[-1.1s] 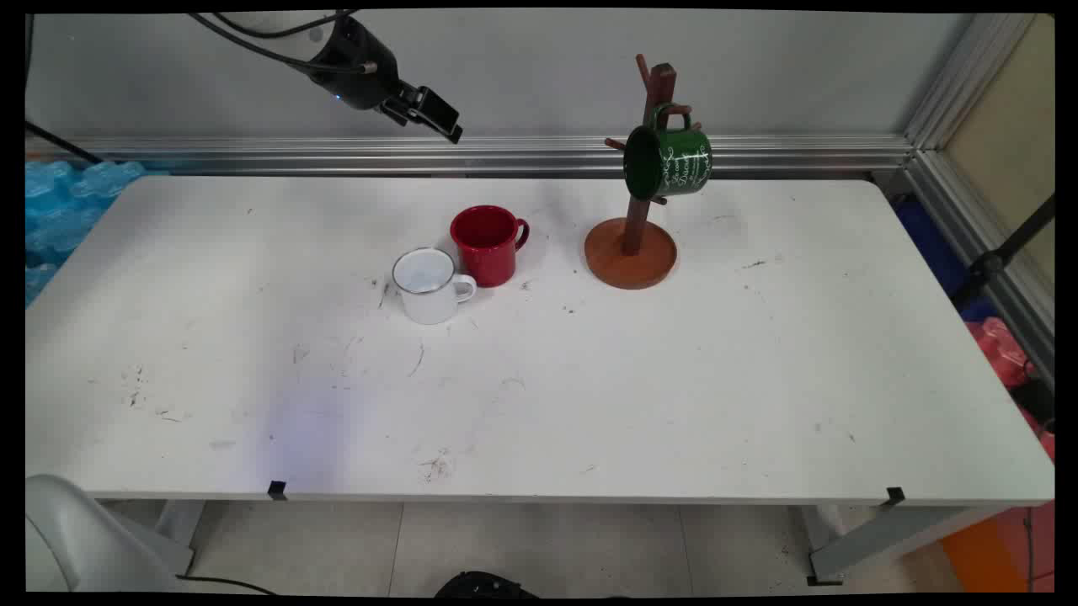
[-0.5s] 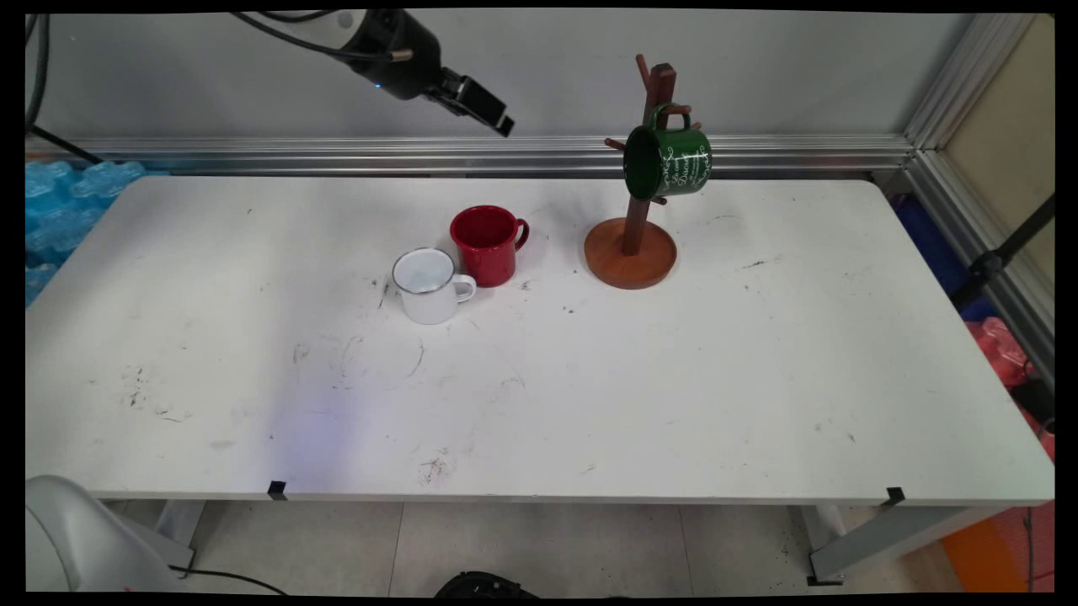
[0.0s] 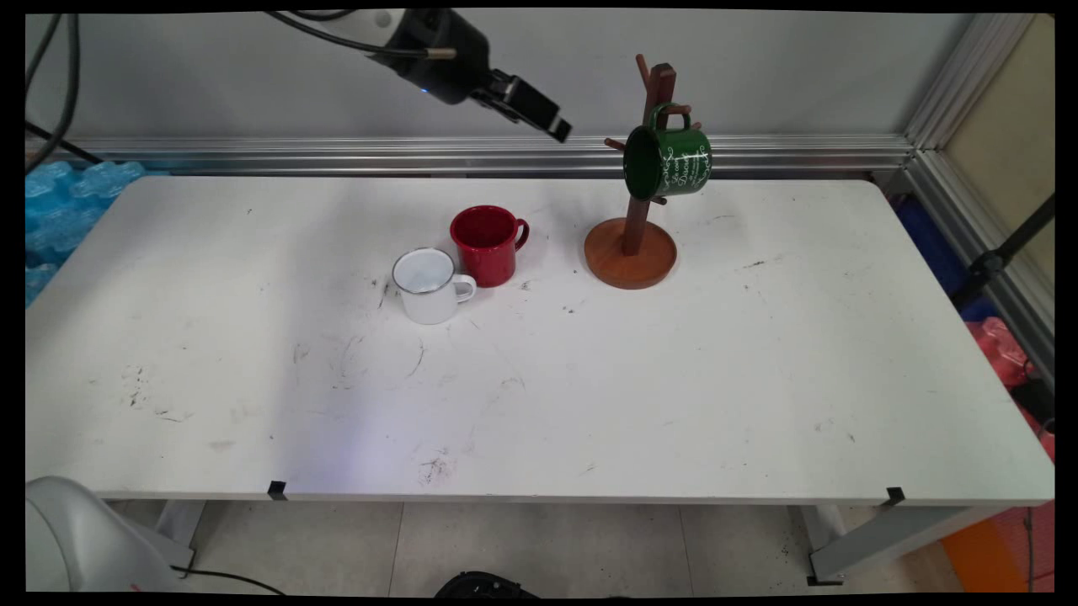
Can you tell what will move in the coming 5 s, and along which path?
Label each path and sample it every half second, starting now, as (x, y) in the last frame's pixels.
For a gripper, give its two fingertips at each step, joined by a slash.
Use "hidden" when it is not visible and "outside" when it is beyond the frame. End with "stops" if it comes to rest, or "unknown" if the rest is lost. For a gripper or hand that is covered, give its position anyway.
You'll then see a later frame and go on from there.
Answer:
green patterned mug: (669, 157) (669, 157) (669, 157) (669, 157) (669, 157) (669, 157) (674, 158) (677, 160) (679, 156) (689, 150) (703, 148)
robot gripper: (566, 133)/(542, 120) (617, 140)/(589, 125) (659, 148)/(627, 133) (689, 164)/(657, 144) (701, 170)/(669, 150) (707, 174)/(675, 153) (704, 173)/(683, 159) (697, 172)/(687, 163) (699, 167)/(689, 159) (709, 163)/(699, 155) (722, 163)/(713, 155)

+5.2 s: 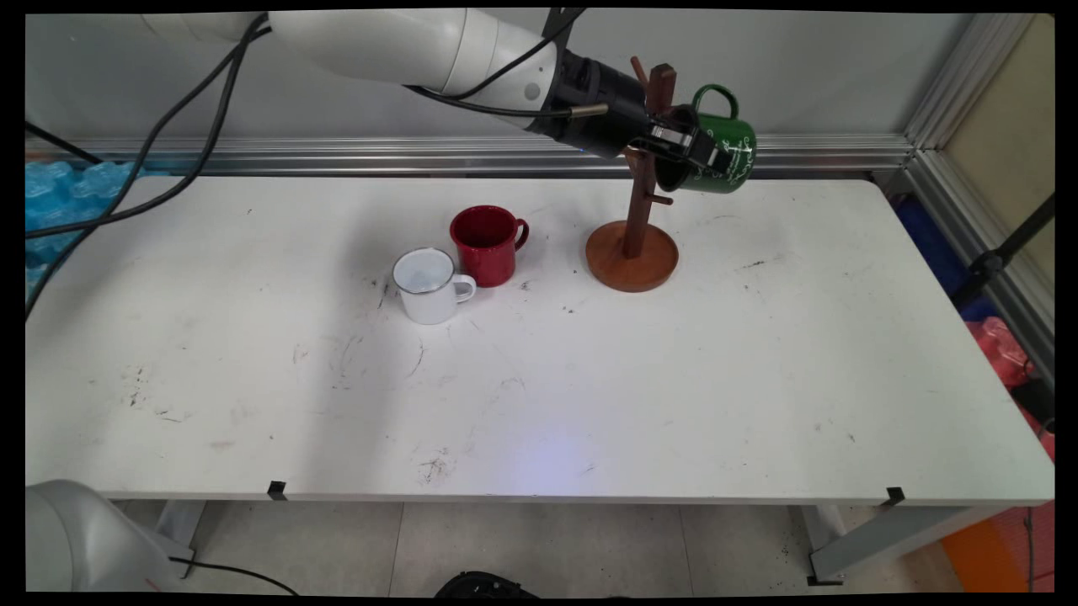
green patterned mug: (709, 146) (672, 159) (632, 180) (589, 205) (554, 235) (532, 266) (518, 293) (506, 317) (495, 342) (486, 352) (477, 357)
robot gripper: (728, 163)/(719, 155) (691, 173)/(683, 165) (651, 196)/(643, 187) (609, 225)/(602, 216) (573, 258)/(567, 248) (547, 289)/(543, 279) (532, 314)/(528, 304) (522, 341)/(518, 331) (513, 368)/(508, 358) (502, 380)/(498, 370) (491, 387)/(488, 377)

